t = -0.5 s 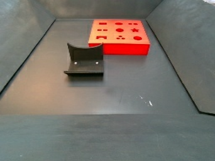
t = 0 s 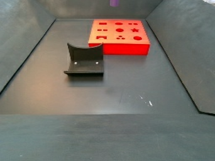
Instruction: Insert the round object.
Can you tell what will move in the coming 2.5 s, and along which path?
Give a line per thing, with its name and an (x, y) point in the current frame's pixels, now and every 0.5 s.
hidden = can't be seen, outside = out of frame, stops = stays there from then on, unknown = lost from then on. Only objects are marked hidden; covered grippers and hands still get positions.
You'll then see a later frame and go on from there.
purple round peg: (114, 3) (114, 9) (118, 13) (122, 15) (121, 16) (121, 17)

